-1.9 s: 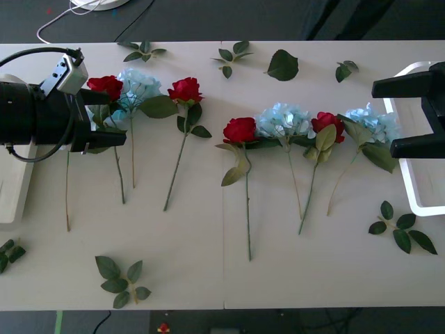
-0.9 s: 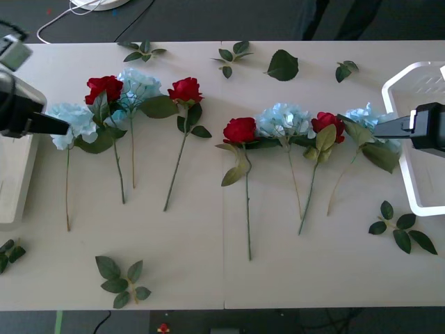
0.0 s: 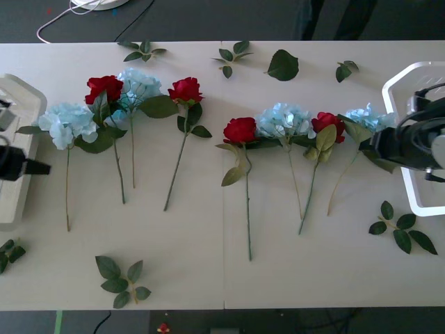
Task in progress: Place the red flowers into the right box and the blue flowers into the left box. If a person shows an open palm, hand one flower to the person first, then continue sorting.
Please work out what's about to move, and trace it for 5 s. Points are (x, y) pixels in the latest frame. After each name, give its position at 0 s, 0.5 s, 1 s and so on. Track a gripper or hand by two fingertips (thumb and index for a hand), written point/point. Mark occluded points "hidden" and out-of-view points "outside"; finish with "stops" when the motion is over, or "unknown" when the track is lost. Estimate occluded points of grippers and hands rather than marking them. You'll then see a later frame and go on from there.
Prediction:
blue flower: (70, 144) (70, 144) (70, 144) (70, 144) (72, 140) (64, 103) (38, 51) (33, 45) (23, 38) hidden hidden
blue flower: (366, 144) (366, 144) (366, 144) (365, 144) (357, 142) (357, 131) (358, 91) (332, 66) (294, 61) (226, 70) (197, 71)
red rose: (108, 117) (108, 117) (108, 117) (108, 117) (109, 116) (115, 109) stops
robot's left gripper: (49, 169)/(20, 166) (89, 160)/(60, 159) (87, 169)/(57, 168) (79, 172)/(62, 171) (70, 170)/(70, 170) (49, 122)/(49, 122) (15, 80)/(14, 80) (17, 65)/(17, 65) outside outside outside
robot's right gripper: (363, 147)/(401, 158) (348, 152)/(383, 160) (335, 156)/(368, 163) (344, 159)/(355, 161) (351, 159)/(351, 159) (353, 148)/(353, 148) (358, 108)/(358, 108) (330, 84)/(330, 84) (276, 99)/(276, 99) (206, 104)/(206, 104) (186, 111)/(186, 111)

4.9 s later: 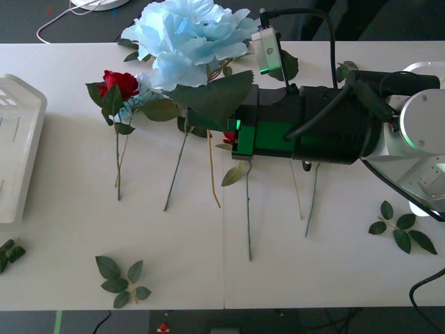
robot's left gripper: outside outside outside outside (45, 86)/(44, 68) (152, 134)/(161, 112) (190, 152)/(203, 129) (202, 172)/(216, 148) (209, 156)/(211, 152) (210, 153)/(210, 153) (210, 152)/(210, 152)

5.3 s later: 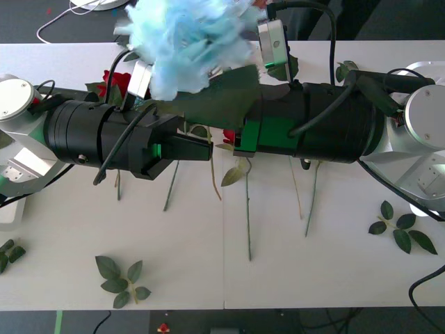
blue flower: (198, 72) (199, 72) (201, 73) (201, 63) (203, 46) (279, 23) (341, 15) (343, 14) (332, 14) hidden hidden
human hand: (241, 1)/(244, 13) (242, 1)/(241, 14) (242, 1)/(239, 14) (243, 1)/(242, 14) (245, 1)/(243, 13) (241, 1)/(241, 15) (316, 5)/(266, 29) (342, 25)/(326, 39) (338, 27)/(333, 36) outside outside
robot's left gripper: (210, 151)/(210, 151) (205, 153)/(214, 142) (203, 154)/(215, 140) (202, 152)/(214, 138) (201, 151)/(213, 138) (201, 151)/(213, 138) (195, 142)/(206, 133) (194, 142)/(205, 133) (193, 142)/(205, 133) (193, 142)/(205, 133) (180, 132)/(193, 121)
robot's right gripper: (183, 106)/(185, 102) (174, 115)/(188, 90) (174, 110)/(186, 87) (180, 88)/(182, 86) (183, 79)/(183, 79) (259, 12)/(259, 12) outside outside outside outside (293, 10)/outside

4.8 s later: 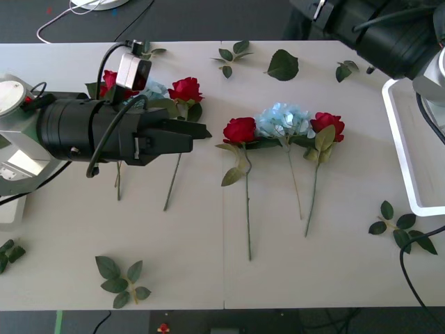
red rose: (321, 152) (321, 152) (321, 152) (321, 152) (321, 152) (321, 152) (321, 152) (320, 150) (331, 136) hidden hidden
robot's left gripper: (190, 142)/(204, 131) (184, 97)/(176, 86) (190, 122)/(169, 114) (148, 115)/(124, 108) (123, 114)/(98, 108) (117, 125)/(92, 120) (112, 126)/(89, 116) (89, 116)/(63, 106) (116, 130)/(89, 119) (122, 145)/(94, 138) (138, 147)/(111, 140)
robot's right gripper: outside (325, 66)/(348, 57) (333, 118)/(365, 127) (319, 139)/(356, 153) (319, 140)/(355, 152) (309, 146)/(343, 156) (309, 149)/(325, 153) (316, 149)/(316, 149) (324, 138)/(325, 138) (437, 83)/(437, 83) outside

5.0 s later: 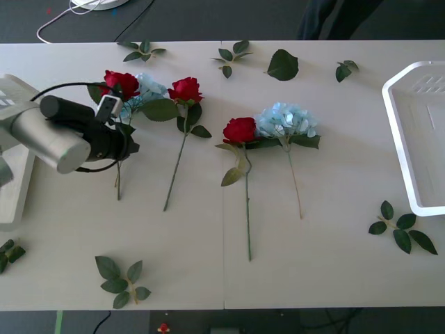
red rose: (115, 112) (118, 112) (123, 108) (123, 93) (123, 80) (122, 72) (96, 38) (81, 42) (81, 113) (74, 120) (74, 120)
blue flower: (140, 109) (140, 110) (139, 109) (140, 99) (140, 90) (140, 84) (124, 49) (118, 43) (134, 85) stops
blue flower: (286, 138) (286, 138) (286, 138) (286, 138) (286, 138) (286, 138) (286, 138) (286, 138) (286, 138) (289, 135) (286, 126)
robot's left gripper: (137, 147)/(110, 140) (130, 144)/(119, 141) (124, 142)/(124, 141) (124, 138)/(123, 138) (119, 110)/(119, 110) (125, 105)/(125, 105) (104, 72)/(104, 72) (90, 51)/(83, 51) (104, 51)/(66, 50) (103, 50)/(65, 50) (76, 54)/(34, 56)
robot's right gripper: outside outside outside outside (424, 114)/outside (320, 141)/(358, 141) (274, 137)/(309, 135) (275, 153)/(308, 148) (282, 156)/(307, 151) (294, 152)/(294, 152) (288, 148)/(288, 148)

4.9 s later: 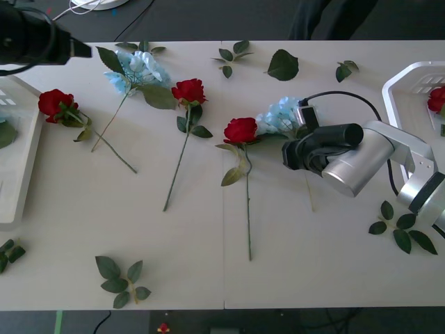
blue flower: (289, 133) (273, 98) (242, 70) (210, 73) (196, 63) (260, 15) (328, 20) (340, 17) (339, 14) hidden hidden
human hand: outside outside outside outside (240, 27)/(246, 40) (258, 21)/(260, 34) (327, 21)/(288, 52) (348, 35)/(343, 46) (348, 29)/(343, 38) outside outside
robot's left gripper: (84, 52)/(43, 53) (52, 68)/(16, 94) (65, 90)/(36, 115) (70, 106)/(46, 131) (76, 95)/(52, 122) (69, 78)/(46, 108) (69, 78)/(46, 108) (69, 78)/(46, 108) (69, 78)/(46, 108) (73, 78)/(52, 109) (77, 88)/(55, 117)
robot's right gripper: (292, 150)/(292, 150) (272, 122)/(272, 122) (247, 105)/(247, 105) (223, 98)/(223, 97) (199, 108)/(199, 107) (249, 14)/(249, 14) outside outside outside (305, 2)/outside (279, 76)/(312, 77)

